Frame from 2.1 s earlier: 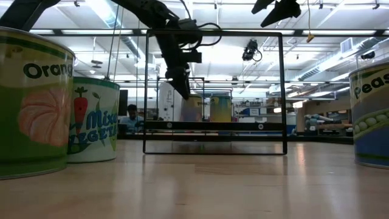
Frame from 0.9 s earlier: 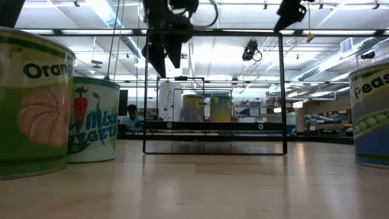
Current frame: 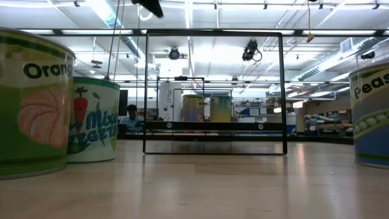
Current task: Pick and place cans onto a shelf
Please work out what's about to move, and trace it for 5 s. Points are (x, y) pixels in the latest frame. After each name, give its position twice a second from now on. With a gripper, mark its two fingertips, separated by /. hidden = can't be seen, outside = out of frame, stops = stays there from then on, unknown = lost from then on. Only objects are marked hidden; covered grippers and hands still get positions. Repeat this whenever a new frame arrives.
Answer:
blue and yellow peas can: (388, 114) (388, 114) (388, 114) (388, 114) (388, 114) (388, 115) (381, 109) (344, 92) (275, 85) (242, 82) (232, 89)
robot's left gripper: (161, 16)/outside outside outside outside outside outside outside outside (169, 21)/(174, 13) (181, 27)/(190, 21) (165, 41)/(172, 38)
robot's right gripper: outside/(312, 3) outside/(339, 30) (349, 40)/(351, 56) (358, 44)/(356, 65) (379, 76)/(382, 93) (384, 94)/outside outside (324, 80)/(340, 85) (258, 78)/(275, 87) (237, 71)/(253, 82) (221, 86)/(236, 93)

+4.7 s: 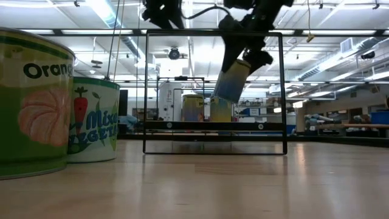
blue and yellow peas can: (232, 82) (231, 96) (230, 106) stops
robot's left gripper: (175, 34)/(183, 29) (165, 41)/(172, 38) (165, 41)/(172, 38) (164, 42)/(171, 38) (159, 44)/(166, 39) (187, 68)/(193, 62) (195, 87)/(202, 84) (200, 95)/(210, 95) (205, 92)/(216, 93) (207, 92)/(218, 92) (210, 90)/(220, 90)
robot's right gripper: (224, 72)/(239, 81) (222, 94)/(238, 101) (218, 93)/(236, 101) (209, 70)/(224, 79) (242, 73)/(246, 77) (254, 75)/(262, 81) (252, 80)/(260, 92) (252, 96)/(264, 102) (247, 104)/(258, 109) (247, 104)/(256, 108) (241, 99)/(251, 102)

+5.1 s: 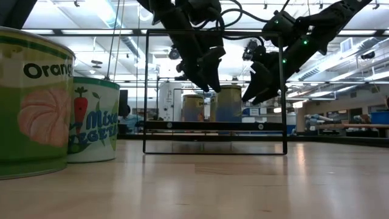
robot's left gripper: (208, 91)/(219, 91) (203, 93)/(212, 95) (201, 84)/(210, 84) (202, 82)/(211, 82) (198, 76)/(206, 75) (193, 73)/(201, 72) (180, 79)/(187, 80) (182, 78)/(189, 79) (182, 78)/(189, 79) (179, 76)/(185, 74) (177, 81)/(183, 80)
robot's right gripper: (242, 101)/(253, 104) (251, 106)/(258, 112) (240, 96)/(250, 99) (239, 91)/(249, 95) (233, 72)/(238, 90) (222, 55)/(225, 71) (221, 79)/(223, 90) (223, 91)/(226, 96) (224, 88)/(227, 96) (244, 70)/(248, 76) (242, 96)/(249, 99)

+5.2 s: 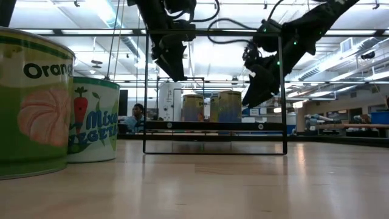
green oranges can: (17, 103) (17, 103) (17, 103) (17, 103) (17, 103) (18, 103) (19, 102) (20, 102) (46, 102) (53, 102) (54, 102)
robot's left gripper: (177, 81)/(182, 80) (178, 81)/(184, 79) (181, 79)/(189, 77) (152, 87)/(151, 80) (115, 70)/(107, 48) (58, 40)/outside (6, 52)/outside (3, 94)/outside (36, 89)/outside (34, 87)/outside (26, 85)/outside
robot's right gripper: (242, 104)/(248, 107) (235, 103)/(242, 107) (233, 101)/(239, 106) (249, 100)/(254, 106) (266, 84)/(273, 88) (252, 76)/(259, 82) (247, 67)/(256, 78) (247, 62)/(256, 75) stops

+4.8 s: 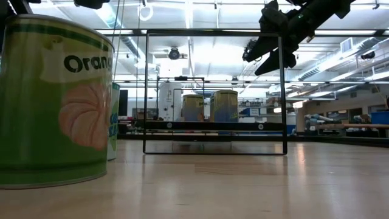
green oranges can: (53, 102) (56, 102) (73, 102) (113, 100) (122, 99) stops
robot's left gripper: (34, 87)/outside (18, 83)/outside (49, 75)/(17, 4) (79, 20)/outside (52, 69)/outside (68, 84)/(62, 4) (67, 84)/(65, 7) (48, 84)/outside (29, 92)/outside (70, 123)/outside (98, 127)/(34, 85)
robot's right gripper: (247, 62)/(256, 74) (247, 62)/(256, 74) (247, 62)/(256, 74) (247, 62)/(256, 74) (247, 61)/(255, 74) (247, 61)/(255, 74) (247, 61)/(255, 74) (247, 61)/(255, 74) (246, 61)/(255, 73) (240, 52)/(249, 67) (240, 51)/(250, 68)

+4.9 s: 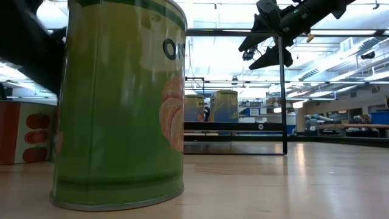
green oranges can: (122, 99) (127, 100) (127, 100) (127, 91) (145, 6) hidden (192, 20) (190, 76) (192, 99) (194, 106) (193, 108)
robot's left gripper: (97, 117)/(32, 66) (121, 120)/(90, 88) (136, 107)/(121, 60) (129, 103)/(113, 51) (153, 22)/outside outside (189, 33)/(195, 9) (189, 80)/(193, 68) (191, 99)/(195, 92) (195, 105)/(197, 100) (191, 109)/(193, 104)
robot's right gripper: (239, 52)/(250, 69) (240, 50)/(249, 68) (240, 50)/(249, 68) (240, 50)/(249, 68) (241, 53)/(251, 71) (242, 53)/(252, 71) (240, 58)/(251, 72) (242, 63)/(253, 75) (244, 68)/(256, 77) (243, 67)/(256, 76) (242, 65)/(254, 75)

